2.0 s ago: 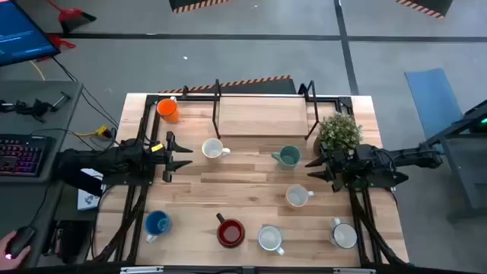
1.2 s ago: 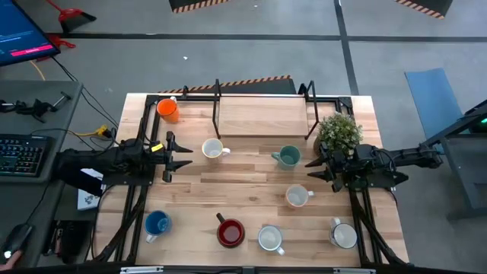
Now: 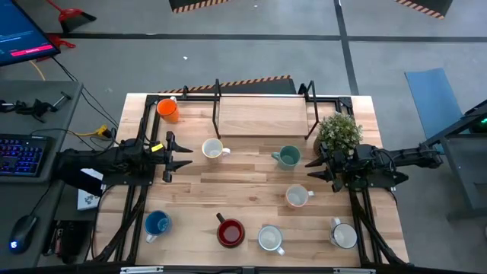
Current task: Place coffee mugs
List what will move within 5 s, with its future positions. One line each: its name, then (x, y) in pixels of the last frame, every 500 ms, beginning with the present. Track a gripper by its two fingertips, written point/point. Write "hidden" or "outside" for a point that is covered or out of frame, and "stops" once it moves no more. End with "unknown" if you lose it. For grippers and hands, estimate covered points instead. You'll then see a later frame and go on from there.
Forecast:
robot's left gripper: (193, 153)/(192, 162) (193, 151)/(192, 159) (189, 142)/(189, 150) stops

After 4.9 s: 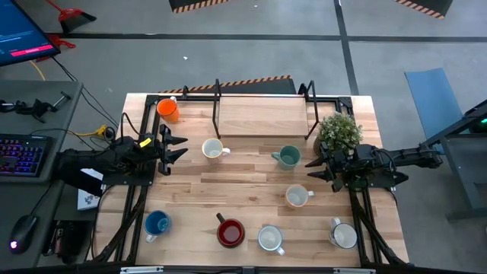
robot's left gripper: (188, 141)/(188, 149) (188, 141)/(188, 149) (188, 141)/(188, 149) (186, 138)/(186, 145) (158, 108)/(159, 113) (153, 90)/(161, 97) (159, 93)/(166, 100) (171, 93)/(175, 98) (160, 86)/(165, 90) (164, 98)/(169, 102) (166, 103)/(174, 111)
robot's right gripper: (307, 174)/(305, 167) (306, 172)/(304, 166) (305, 166)/(304, 162) (306, 147)/(307, 144) (308, 142)/(308, 140) (308, 141)/(309, 139) (308, 141)/(309, 139) (307, 145)/(307, 142) stops

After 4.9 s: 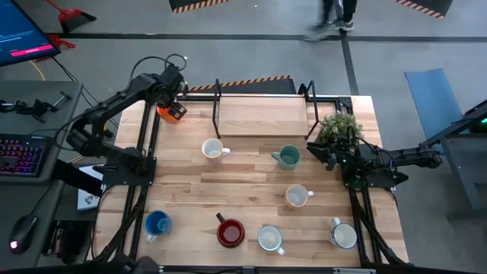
orange mug: (168, 110) (168, 110) (168, 110) (168, 110) (170, 110) (171, 110) (175, 101) (181, 85) (203, 89) (228, 98) (239, 101)
robot's left gripper: (165, 102)/(174, 110) (169, 108)/(177, 115) (171, 113)/(179, 120) (174, 112)/(181, 119) (175, 114)/(180, 118) (177, 116)/(178, 116) (186, 121)/(186, 121) (185, 99)/(185, 99) (214, 81)/(214, 81) (243, 106)/(243, 106) (241, 111)/(241, 111)

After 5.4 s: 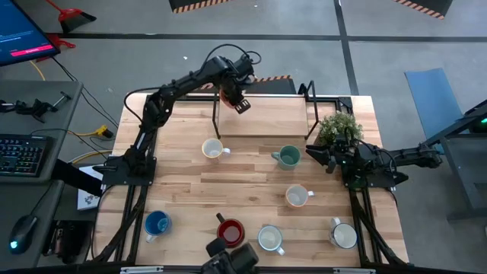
robot's left gripper: (237, 104)/(237, 104) (237, 107)/(237, 107) (235, 108)/(235, 108) (235, 108)/(235, 108) (234, 110)/(234, 111) (232, 109)/(234, 112) (230, 109)/(233, 113) (230, 105)/(233, 110) (228, 95)/(231, 101) (225, 114)/(227, 120) (194, 137)/(196, 143)

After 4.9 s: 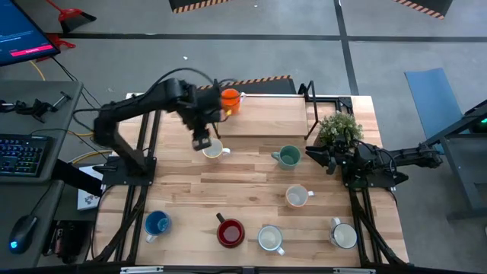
green mug: (288, 158) (288, 158) (288, 158) (288, 158) (288, 158) (288, 158) (288, 158) (288, 158) (288, 158) (284, 159) (274, 163)
robot's left gripper: (204, 130)/(206, 137) (177, 154)/(179, 160) (183, 162)/(183, 169) stops
robot's right gripper: (305, 152)/(305, 148) (309, 147)/(308, 144) (303, 144)/(303, 140) (289, 151)/(293, 146) (292, 149)/(296, 144) (290, 147)/(294, 143) (289, 148)/(293, 143) (288, 149)/(292, 145) (287, 151)/(291, 146) (284, 156)/(288, 152) (280, 157)/(281, 156)

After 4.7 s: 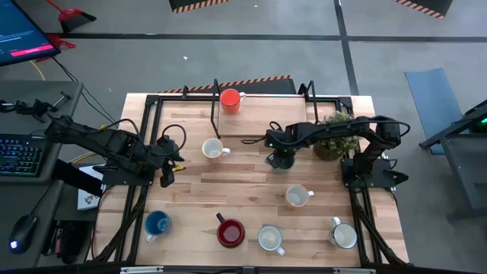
green mug: (282, 161) (269, 165) (258, 147) (253, 117) (257, 103) (260, 100) (259, 101) (258, 103) (255, 103) stops
robot's right gripper: (279, 156)/(284, 153) (277, 158)/(277, 158) (256, 150)/(256, 150) (262, 101)/(262, 101) (263, 102)/(263, 102) (268, 97)/(268, 97) (266, 100)/(266, 100) (266, 100)/(266, 100) (262, 100)/(262, 100) (259, 99)/(261, 98) (256, 98)/(261, 97)

